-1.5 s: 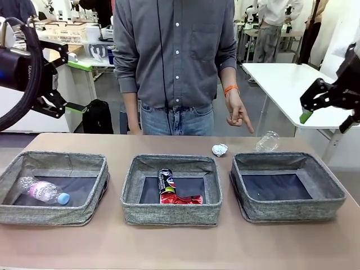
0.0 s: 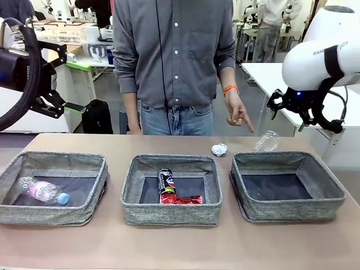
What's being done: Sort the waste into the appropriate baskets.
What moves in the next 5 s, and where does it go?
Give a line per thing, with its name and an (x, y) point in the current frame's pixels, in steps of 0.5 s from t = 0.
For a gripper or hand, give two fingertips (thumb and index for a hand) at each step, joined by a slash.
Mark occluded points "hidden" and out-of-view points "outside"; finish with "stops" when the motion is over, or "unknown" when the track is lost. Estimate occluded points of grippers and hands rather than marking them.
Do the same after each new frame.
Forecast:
clear plastic cup: (267, 144) (267, 144) (267, 144) (267, 144) (267, 144) (266, 144) (266, 143) (266, 142) (265, 140) (288, 109) (288, 116)
hand on the left: (142, 146)/(137, 154) (142, 146)/(137, 154) (142, 146)/(137, 154) (142, 146)/(137, 154) (142, 146)/(137, 154) (141, 146)/(136, 154) (141, 146)/(136, 154) (141, 146)/(136, 154) (141, 146)/(136, 154) (139, 146)/(134, 154) (129, 146)/(124, 154)
hand on the right: (234, 121)/(253, 132) (234, 121)/(253, 131) (233, 121)/(251, 131) (232, 121)/(250, 132) (232, 121)/(250, 132) (231, 121)/(249, 132) (231, 122)/(249, 132) (231, 122)/(249, 133) (231, 123)/(249, 133) (226, 130)/(237, 134) (204, 143)/(210, 150)
robot's right gripper: (298, 129)/(273, 118) (287, 132)/(266, 121) (280, 139)/(261, 128) (278, 145)/(260, 135) (277, 150)/(259, 139) (275, 149)/(261, 140) (273, 146)/(262, 139) (271, 146)/(264, 141) (274, 139)/(266, 134) (300, 105)/(289, 102) (289, 117)/(275, 116)

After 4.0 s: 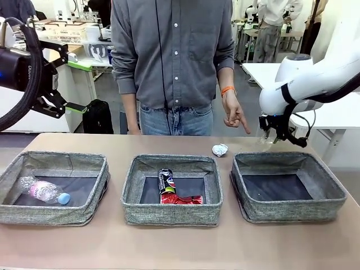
clear plastic cup: (265, 140) (288, 109) (288, 116) (286, 120) (255, 94) (208, 67) (192, 40) (188, 36) stops
hand on the left: (141, 146)/(136, 154) (139, 146)/(134, 154) (129, 146)/(124, 154) (125, 146)/(120, 154) (123, 146)/(118, 154) (123, 146)/(118, 154) (125, 146)/(120, 154) (133, 146)/(128, 154) (144, 145)/(139, 153) (147, 145)/(143, 152) (163, 102)/(163, 110)
hand on the right: (231, 123)/(249, 133) (226, 130)/(237, 134) (204, 143)/(210, 150) (196, 147)/(200, 154) (192, 147)/(197, 155) (192, 147)/(196, 155) (193, 148)/(198, 156) (200, 148)/(204, 156) (209, 149)/(211, 157) stops
robot's right gripper: (274, 139)/(266, 134) (300, 105)/(289, 102) (289, 117)/(275, 116) (290, 119)/(276, 118) (263, 99)/(248, 97) (215, 76)/(197, 75) (204, 54)/(185, 54) (198, 52)/(179, 51) stops

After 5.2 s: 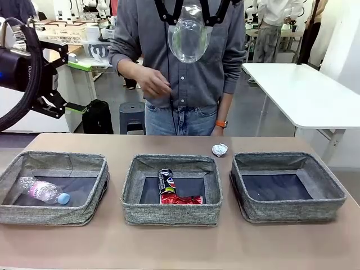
clear plastic cup: (190, 34) (190, 34) (189, 34) (164, 51) (109, 90) (66, 129) (50, 142) (49, 156) (54, 177) (59, 184) (58, 184)
plastic bottle with pink label and blue cap: (43, 191) (43, 191) (43, 191) (43, 191) (43, 191) (43, 191) (43, 191) (41, 193) (36, 197) stops
hand on the left: (169, 85)/(171, 93) (132, 110)/(123, 122) (103, 129)/(84, 145) (102, 129)/(84, 144) (102, 130)/(84, 144) (102, 130)/(84, 146) (102, 130)/(83, 145) (102, 130)/(84, 145) (103, 130)/(86, 144) (109, 130)/(100, 140) (125, 133)/(121, 142)
hand on the right: (211, 150)/(214, 159) (211, 150)/(214, 159) (211, 150)/(214, 159) (211, 150)/(214, 158) (210, 150)/(213, 158) (209, 150)/(211, 158) (208, 149)/(211, 158) (208, 149)/(211, 157) (209, 149)/(212, 157) (208, 149)/(211, 157) (202, 147)/(205, 155)
robot's left gripper: (91, 69)/(86, 108) (91, 69)/(86, 108) (91, 69)/(86, 108) (78, 87)/(68, 121) outside outside outside stops
robot's right gripper: (199, 50)/(180, 49) (200, 50)/(180, 49) (200, 50)/(180, 49) (180, 55)/(161, 54) (95, 112)/(78, 112) (69, 132)/(52, 132) (52, 137)/(36, 138) (56, 136)/(29, 138) (58, 133)/(26, 136) (63, 131)/(28, 134) (87, 114)/(54, 112)

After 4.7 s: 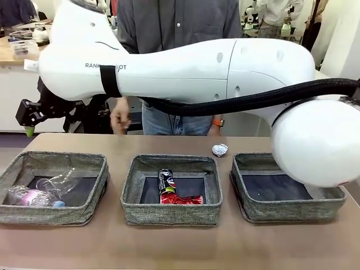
hand on the left: (124, 128)/(119, 138) (127, 136)/(122, 145) (129, 143)/(124, 151) (128, 144)/(123, 152) (135, 144)/(130, 152) (142, 144)/(137, 152) (145, 143)/(139, 151) stops
hand on the right: (207, 148)/(210, 157) (199, 146)/(203, 154) (192, 144)/(197, 153) (192, 145)/(196, 153) (196, 146)/(200, 155) (201, 147)/(204, 156) (203, 148)/(206, 156) (203, 148)/(206, 156) (200, 129)/(203, 138) (199, 119)/(209, 130) (200, 120)/(217, 134)
robot's left gripper: outside outside outside (8, 114)/(0, 157) (86, 88)/(86, 129) (96, 87)/(98, 122) (94, 93)/(95, 127) stops
robot's right gripper: (67, 129)/(33, 131) (115, 111)/(84, 106) (141, 121)/(112, 116) (158, 111)/(132, 97) (193, 126)/(180, 95) (251, 140)/(252, 105) (254, 139)/(255, 104) stops

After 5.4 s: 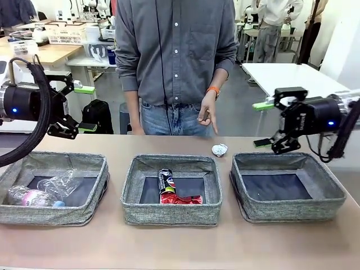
crumpled white paper ball: (219, 150) (219, 150) (219, 150) (219, 150) (219, 150) (219, 150) (219, 150) (219, 150) (221, 145) (223, 140) (228, 135)
hand on the right: (200, 120)/(217, 134) (200, 120)/(216, 133) (199, 119)/(215, 133) (198, 118)/(214, 132) (198, 118)/(213, 133) (197, 119)/(213, 133) (197, 120)/(213, 134) (198, 120)/(214, 134) (197, 119)/(211, 134) (196, 119)/(208, 133) (196, 124)/(205, 137)
robot's right gripper: (253, 142)/(253, 107) (227, 136)/(208, 122) (247, 137)/(226, 132) (255, 135)/(231, 137) (232, 137)/(214, 142) (227, 140)/(211, 143) (227, 143)/(210, 145) (224, 148)/(215, 149) (220, 149)/(216, 149) (220, 148)/(218, 149) (239, 127)/(237, 128)

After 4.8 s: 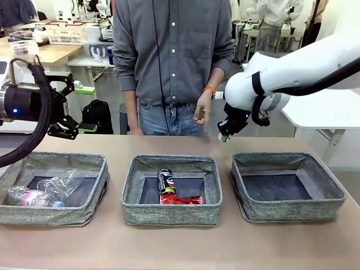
crumpled white paper ball: (224, 137) (234, 133) (244, 130) (241, 126) (207, 94) (178, 62) (165, 47) (168, 51) stops
hand on the left: (143, 144)/(138, 152) (137, 145)/(132, 153) (130, 146)/(125, 154) (128, 147)/(123, 155) (140, 147)/(135, 155) (145, 147)/(140, 155) stops
hand on the right: (195, 119)/(205, 133) (196, 131)/(204, 143) (197, 143)/(202, 152) (198, 147)/(202, 155) (205, 150)/(208, 159) (213, 152)/(215, 160) (212, 152)/(215, 160) (211, 152)/(214, 160) (210, 151)/(213, 159) (213, 144)/(217, 153) (222, 127)/(231, 137)
robot's right gripper: (225, 137)/(224, 137) (252, 130)/(249, 130) (246, 134)/(243, 135) (242, 131)/(239, 132) (203, 97)/(198, 97) (173, 65)/(168, 64) (160, 54)/(153, 53) (163, 58)/(158, 57) stops

